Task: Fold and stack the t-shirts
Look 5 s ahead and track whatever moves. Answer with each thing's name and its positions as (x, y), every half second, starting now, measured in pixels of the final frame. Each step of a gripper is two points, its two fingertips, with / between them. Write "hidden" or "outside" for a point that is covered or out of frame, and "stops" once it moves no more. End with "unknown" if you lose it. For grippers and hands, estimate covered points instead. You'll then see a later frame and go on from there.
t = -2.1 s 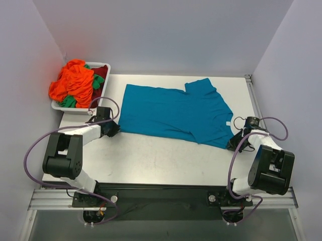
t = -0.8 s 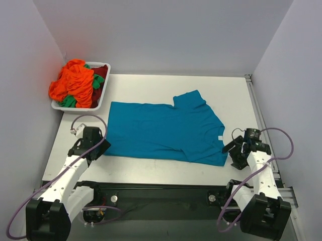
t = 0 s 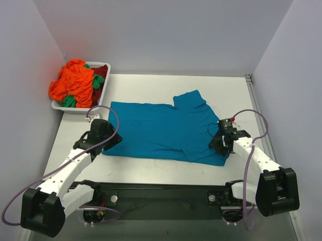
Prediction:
robot's right gripper: (211, 148)/(216, 152) (210, 150)/(216, 154) (210, 150)/(215, 153) (211, 150)/(213, 151) (208, 138)/(210, 139) (204, 130)/(205, 132) (200, 127)/(206, 130) (195, 147)/(201, 150) (191, 148)/(195, 150) (187, 137)/(188, 137) (182, 127)/(189, 130)

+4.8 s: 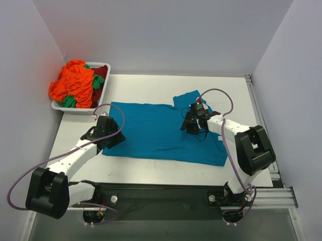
robot's left gripper: (117, 143)/(125, 138) (109, 132)/(115, 128) (107, 136)/(113, 132) (109, 136)/(113, 133) (109, 137)/(111, 136) (107, 137)/(109, 135) (107, 136)/(110, 134) (109, 136)/(109, 136) stops
robot's right gripper: (181, 129)/(187, 132) (191, 131)/(198, 134) (202, 134)/(208, 137) (203, 137)/(210, 140) (203, 137)/(210, 140) (203, 137)/(210, 140) (203, 135)/(209, 138) (203, 137)/(210, 140) (205, 136)/(212, 140) (207, 124)/(213, 128) (205, 128)/(210, 130)

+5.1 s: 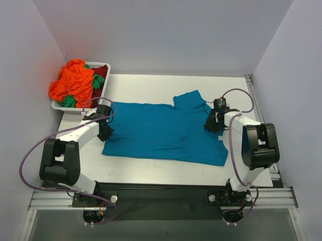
robot's left gripper: (107, 138)/(107, 138) (107, 138)/(107, 138) (107, 137)/(107, 137) (105, 135)/(105, 135) (104, 132)/(104, 132) (103, 133)/(106, 131) (100, 137)/(107, 130) (108, 146)/(115, 140) (107, 148)/(113, 142) stops
robot's right gripper: (205, 128)/(209, 130) (207, 126)/(208, 127) (211, 121)/(212, 121) (213, 117)/(214, 118) (215, 116)/(216, 117) (212, 115)/(219, 119) (215, 128)/(223, 133) (220, 146)/(225, 150) (221, 149)/(222, 150) (224, 145)/(226, 146) (222, 145)/(230, 150)

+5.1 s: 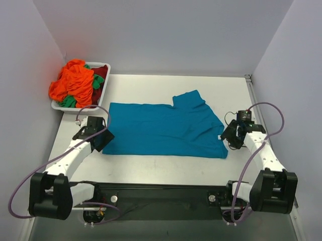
teal t-shirt: (168, 128) (168, 128) (168, 128) (166, 129) (165, 132) (166, 139) stops
robot's left gripper: (105, 146)/(112, 138) (103, 154)/(111, 146) (104, 157)/(110, 150) (107, 151)/(107, 151) (103, 155)/(103, 155) (98, 163)/(105, 155) (98, 131)/(106, 125) (107, 111)/(113, 107) (110, 113)/(115, 111) (112, 112)/(112, 112) (112, 112)/(112, 112)
robot's right gripper: (223, 139)/(230, 145) (208, 148)/(215, 153) (213, 153)/(220, 160) (219, 156)/(221, 157) (221, 156)/(222, 158) (221, 161)/(227, 168) (211, 133)/(219, 140) (201, 105)/(208, 109) (197, 101)/(204, 105) (195, 101)/(203, 105) (197, 99)/(203, 102)

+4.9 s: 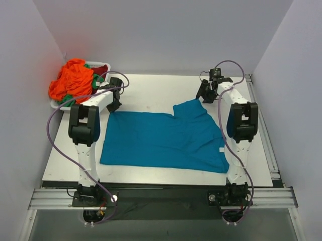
teal t-shirt: (167, 139) (167, 139) (167, 139) (167, 136) (167, 137) (167, 140) (167, 143) stops
robot's left gripper: (112, 112)/(112, 112) (113, 112)/(113, 112) (113, 111)/(113, 111) (113, 110)/(113, 110) (111, 110)/(111, 110) (109, 115)/(109, 115) (107, 123)/(107, 123) (107, 131)/(107, 131) (108, 134)/(108, 134) (108, 136)/(108, 136) (106, 133)/(111, 128)
robot's right gripper: (196, 99)/(203, 103) (195, 102)/(200, 104) (197, 103)/(199, 104) (203, 93)/(205, 93) (207, 103)/(209, 104) (212, 113)/(213, 114) (214, 122)/(216, 122) (215, 129)/(217, 130) (215, 135)/(216, 136) (215, 138)/(216, 139) (209, 135)/(216, 138)

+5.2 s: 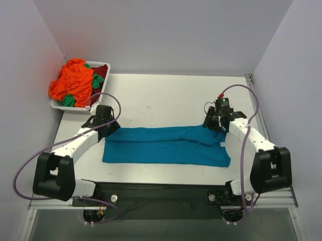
robot's left gripper: (112, 131)/(118, 127) (116, 132)/(121, 128) (116, 134)/(121, 131) (113, 138)/(118, 135) (110, 138)/(115, 134) (120, 136)/(124, 133) (141, 136)/(146, 135) (175, 148)/(182, 148) (186, 151)/(191, 150) (185, 152)/(191, 152) (187, 152)/(187, 152)
robot's right gripper: (203, 127)/(209, 129) (189, 129)/(195, 130) (191, 129)/(193, 130) (191, 140)/(192, 141) (192, 147)/(193, 147) (192, 142)/(199, 144) (199, 143)/(207, 144) (207, 145)/(214, 148) (211, 148)/(218, 151) stops

